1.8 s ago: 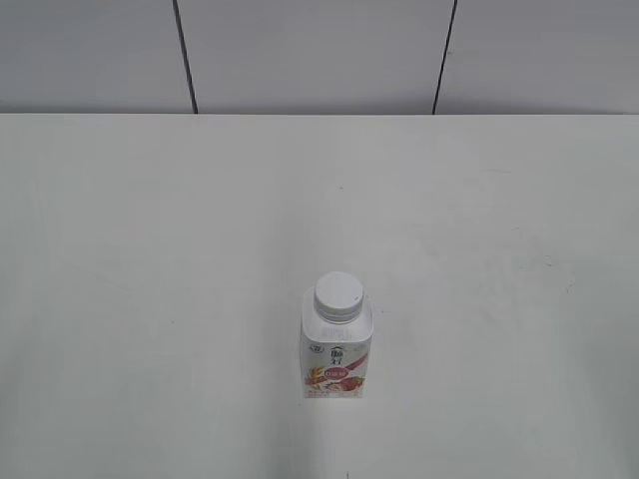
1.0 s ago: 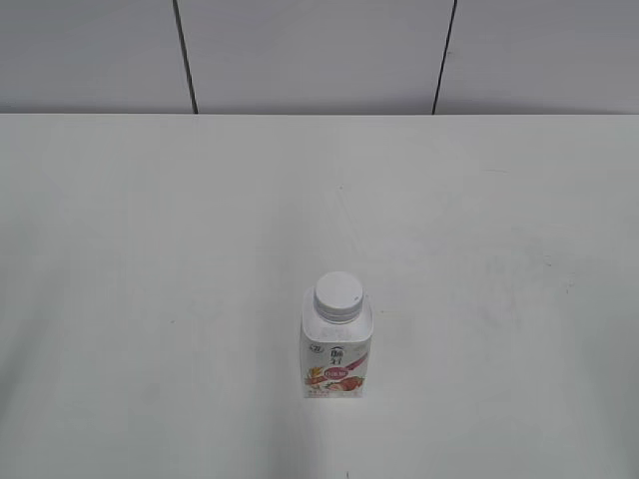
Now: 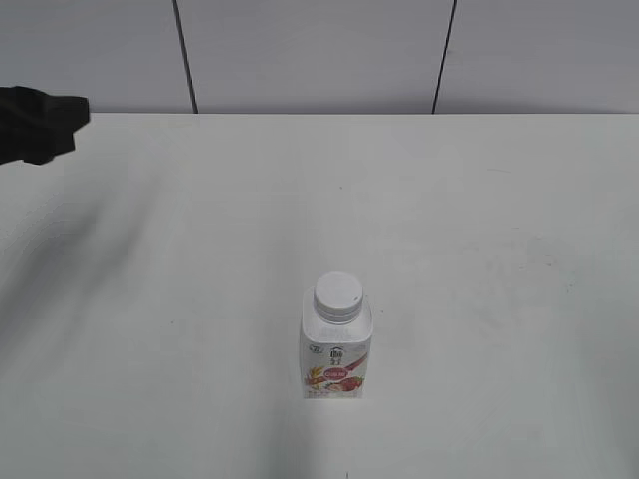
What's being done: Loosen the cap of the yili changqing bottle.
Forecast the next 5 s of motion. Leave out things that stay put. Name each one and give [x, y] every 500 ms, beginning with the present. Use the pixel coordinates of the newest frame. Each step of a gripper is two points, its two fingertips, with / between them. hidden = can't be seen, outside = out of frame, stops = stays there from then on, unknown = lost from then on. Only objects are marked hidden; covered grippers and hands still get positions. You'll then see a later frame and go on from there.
white Yili Changqing yogurt bottle: [336, 341] [336, 341] [336, 341] [336, 341] [336, 341] [336, 341] [336, 340] [336, 338] [336, 333] [332, 314] [325, 275]
white bottle cap: [338, 294] [338, 294] [338, 294] [338, 294] [338, 294] [338, 294] [338, 293] [338, 289] [338, 283] [334, 264] [327, 230]
robot's left gripper: [33, 101]/[76, 108] [129, 147]/[152, 174] [133, 208]/[146, 252] [217, 271]/[212, 323] [280, 301]/[269, 356] [322, 301]/[316, 357] [337, 305]/[337, 358] [338, 306]/[340, 357] [338, 313]/[339, 359] [339, 315]/[340, 348] [334, 236]/[337, 266]

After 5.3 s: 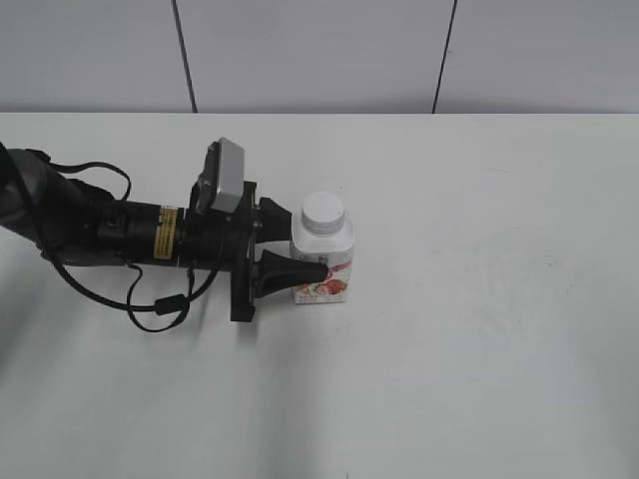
white Yili Changqing yogurt bottle: [321, 252] [323, 260] stops
white bottle cap: [323, 211] [323, 219] stops
robot's left gripper: [327, 242]/[329, 270] [327, 254]/[328, 282] [328, 259]/[328, 288] stops
robot's right gripper: outside outside outside outside outside [563, 118]/[618, 135] [333, 124]/[383, 138] [296, 156]/[344, 168] [310, 203]/[357, 211] [303, 206]/[352, 215] [296, 209]/[353, 218]

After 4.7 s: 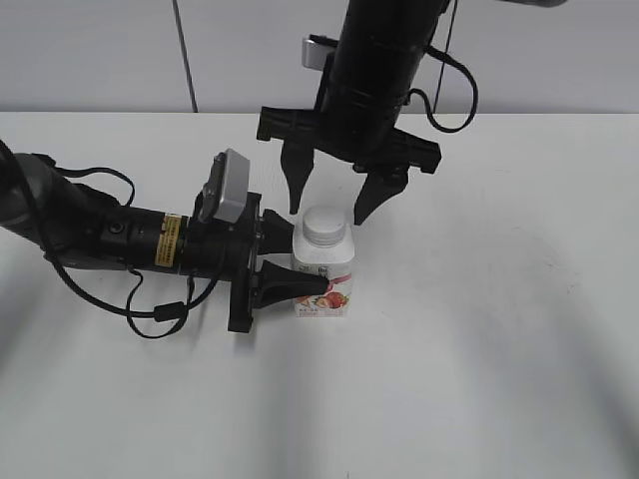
white bottle cap: [324, 223] [324, 223] [324, 223] [324, 223] [324, 222] [324, 222] [324, 221] [325, 220] [326, 220] [328, 218] [336, 203]
robot's right gripper: [295, 209]/[351, 218] [297, 208]/[354, 217] [293, 204]/[349, 213] [295, 220]/[348, 227] [302, 225]/[343, 231] [301, 229]/[341, 229] [310, 237]/[337, 220] [322, 238]/[338, 214] [332, 239]/[332, 211] [334, 235]/[333, 206] [345, 220]/[342, 190]

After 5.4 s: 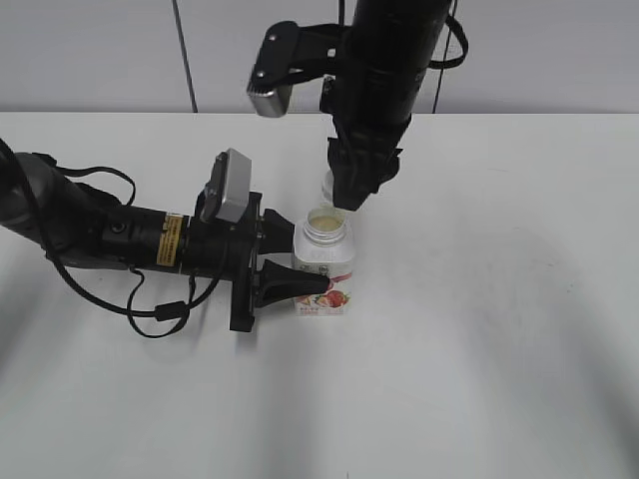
white bottle cap: [344, 186] [440, 138] [546, 198] [566, 263] [564, 268] stops
robot's left gripper: [326, 259]/[327, 287] [326, 259]/[327, 287] [326, 259]/[327, 287] [326, 260]/[327, 287] [326, 260]/[327, 287] [326, 257]/[326, 293] [327, 245]/[325, 289] [329, 187]/[328, 232] [227, 82]/[260, 111] [31, 35]/[92, 55] [24, 131]/[90, 135]
robot's right gripper: [347, 204]/[348, 174] [433, 146]/[458, 133] [528, 201]/[560, 200] [549, 263]/[582, 265] [543, 266]/[594, 269] [551, 254]/[595, 257] [562, 232]/[607, 235] [581, 194]/[629, 197] [601, 167]/outside [611, 185]/outside [622, 212]/outside

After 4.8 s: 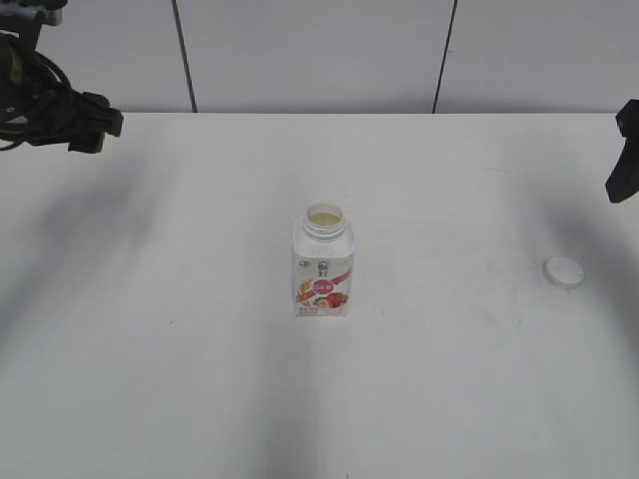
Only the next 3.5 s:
robot's left gripper: [25, 118]/[88, 130] outside/[69, 186] outside outside stops
robot's right gripper: [614, 195]/outside [637, 222]/outside outside outside stops

